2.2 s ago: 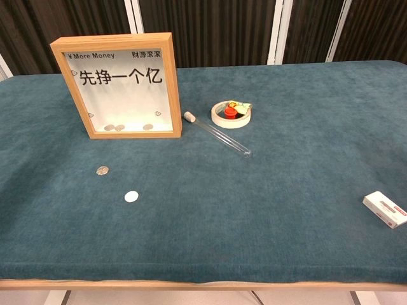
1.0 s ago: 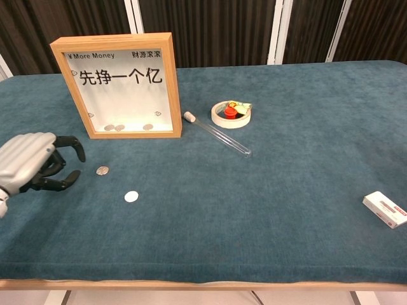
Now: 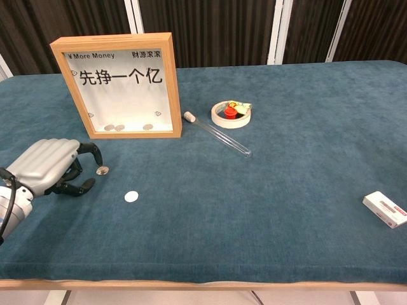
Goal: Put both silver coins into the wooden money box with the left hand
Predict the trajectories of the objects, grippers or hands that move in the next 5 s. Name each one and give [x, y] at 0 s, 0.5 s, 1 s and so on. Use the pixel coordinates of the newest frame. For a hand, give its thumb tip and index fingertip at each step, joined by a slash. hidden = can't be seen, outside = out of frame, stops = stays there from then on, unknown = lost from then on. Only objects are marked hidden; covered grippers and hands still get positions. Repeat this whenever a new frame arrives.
silver coin: [102, 170] [103, 171] [103, 170] [102, 169] [101, 170] [99, 172] [99, 170] [104, 164] [88, 89] [99, 3] [108, 21]
robot hand: [93, 180]/[100, 165] [97, 178]/[105, 167] [98, 175]/[106, 169] [98, 174]/[105, 169] [98, 174]/[104, 169] [99, 174]/[100, 168] [99, 172]/[100, 168] [103, 166]/[104, 162] [86, 91]/[88, 86] [97, 2]/[99, 0] [106, 19]/[107, 15]

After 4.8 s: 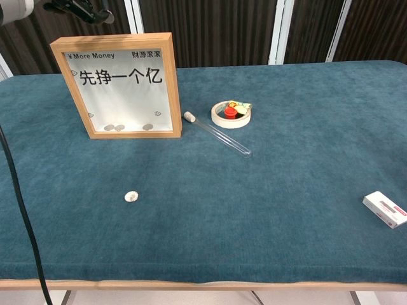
silver coin: [107, 17] [109, 27] [113, 34] hidden [138, 127] stops
robot hand: [106, 15]/[107, 11] [107, 25]/[107, 20] [109, 32]/[113, 28] [111, 33]/[121, 26] [120, 60]/[134, 41] [103, 157]/[118, 138] [108, 203]/[120, 186] [121, 207]/[132, 190] [124, 208]/[136, 192] [126, 206]/[137, 193] [125, 205]/[134, 195]

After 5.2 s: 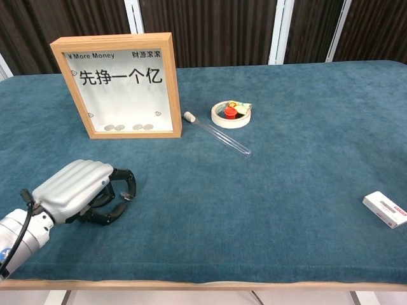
silver coin: [127, 196] [123, 200] [124, 196] [124, 188] [107, 109] [91, 40] hidden [112, 30] [110, 33] hidden [139, 126]
robot hand: [125, 204]/[132, 196] [125, 202]/[129, 197] [125, 198]/[129, 193] [124, 191]/[127, 188] [106, 112]/[110, 109] [88, 44]/[93, 39] outside [110, 30]/[116, 25] [109, 34]/[115, 28] [111, 35]/[120, 28] [95, 31]/[107, 7]

